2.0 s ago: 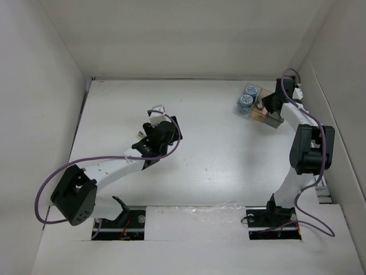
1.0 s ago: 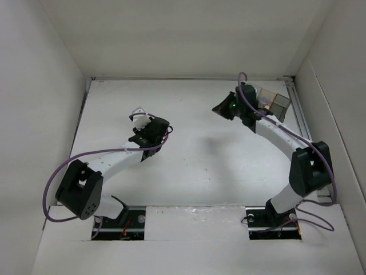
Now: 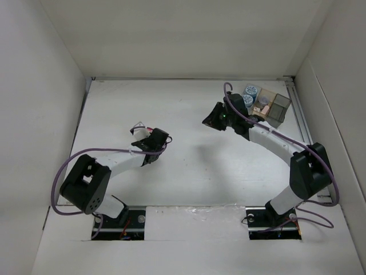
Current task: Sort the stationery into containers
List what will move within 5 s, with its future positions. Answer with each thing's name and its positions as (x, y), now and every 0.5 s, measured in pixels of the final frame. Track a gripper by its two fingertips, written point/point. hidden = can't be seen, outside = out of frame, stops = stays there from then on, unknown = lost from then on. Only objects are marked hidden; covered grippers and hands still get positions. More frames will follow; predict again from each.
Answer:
yellow highlighter pen: hidden hidden hidden (155, 134) (181, 129) (192, 127) (201, 119) hidden (278, 116) stops
robot's left gripper: (152, 152)/(157, 148) (151, 150)/(153, 148) (148, 153)/(150, 151) (152, 137)/(154, 136) (177, 135)/(179, 135) (184, 138)/(186, 138) (175, 133)/(182, 134) (167, 134)/(175, 133) (168, 134)/(176, 133) (168, 135)/(176, 134) (165, 135)/(173, 134)
robot's right gripper: (203, 122)/(205, 123) (203, 121)/(206, 123) (201, 120)/(208, 124) (192, 124)/(200, 129) (184, 127)/(191, 130) (182, 131)/(183, 131) (224, 103)/(224, 104) (276, 103)/(277, 104) (289, 111)/(290, 112) (289, 106)/(290, 107) (277, 101)/(284, 111)

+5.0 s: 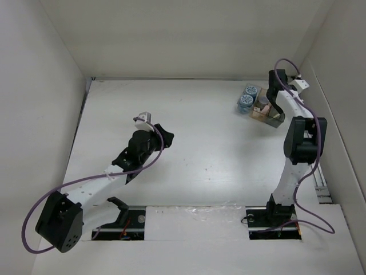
grey-green pen: hidden hidden hidden hidden hidden hidden (151, 131) (179, 131) (187, 133) (232, 106) hidden
robot's left gripper: (164, 135)/(172, 134) (152, 141)/(155, 140) (150, 140)/(153, 138) (149, 143)/(152, 141) (149, 143)/(152, 141) (149, 146)/(151, 144) (151, 133)/(153, 132) (178, 137)/(180, 137) (185, 138)/(187, 138) (181, 135)/(189, 138) (178, 135)/(186, 138)
robot's right gripper: (277, 101)/(284, 110) (256, 99)/(256, 99) (220, 119)/(222, 121) (219, 122)/(222, 124) (219, 122)/(223, 124) (216, 123)/(221, 126) (196, 127)/(204, 132) (183, 126)/(192, 130) (183, 132)/(184, 132) (227, 104)/(228, 105) (288, 89)/(289, 91)

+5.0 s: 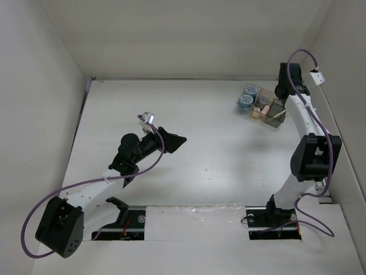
dark pen with clear cap: hidden hidden hidden hidden (150, 140) (150, 140) (150, 140) hidden (177, 135) (193, 134) (228, 112)
orange-pink highlighter pen: (158, 133) hidden hidden (158, 133) (158, 133) (158, 132) (161, 130) (170, 125) (178, 122) (184, 119) (191, 117)
robot's left gripper: (177, 135)/(186, 138) (174, 136)/(183, 137) (168, 138)/(178, 137) (152, 138)/(160, 133) (152, 141)/(157, 138) (150, 141)/(155, 138) (152, 141)/(153, 140) (156, 142)/(157, 141) (177, 136)/(178, 136) (186, 137)/(188, 138) (183, 137)/(190, 139)
robot's right gripper: (288, 90)/(289, 91) (287, 105)/(288, 106) (280, 105)/(284, 110) (276, 92)/(277, 94) (217, 118)/(219, 119) (207, 126)/(213, 130) (205, 126)/(212, 130) (198, 131)/(207, 135) (180, 128)/(187, 131) (183, 128)/(184, 129) (227, 105)/(228, 105)

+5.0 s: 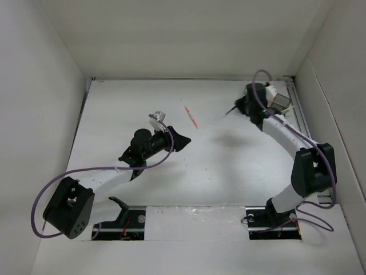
dark pen with clear cap: (229, 111) (275, 100) (277, 112) (278, 115) hidden hidden (281, 114) stops
orange-pink highlighter pen: (191, 117) (196, 115) (200, 113) (204, 112) (207, 111) (210, 110) (210, 109) (208, 109) (209, 111) (223, 109) (283, 97)
robot's right gripper: (236, 102)/(237, 103) (299, 92)/(299, 93) (294, 98)/(295, 99) (286, 98)/(291, 105) (256, 78)/(256, 78) (205, 110)/(214, 113) (209, 108)/(218, 110) (206, 112)/(215, 114) (210, 114)/(210, 114) (219, 111)/(219, 111) (285, 98)/(285, 98)

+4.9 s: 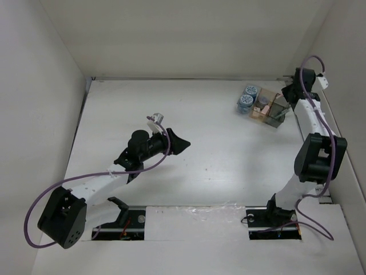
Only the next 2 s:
orange-pink highlighter pen: (284, 94) (277, 110) hidden (282, 115) (283, 115)
robot's left gripper: (180, 141)/(190, 143) (180, 140)/(189, 142) (180, 140)/(189, 142) (177, 140)/(189, 141) (170, 139)/(183, 141)
robot's right gripper: (286, 92)/(286, 92) (283, 108)/(283, 108) (278, 112)/(278, 112) (278, 99)/(285, 110) (249, 107)/(249, 107)

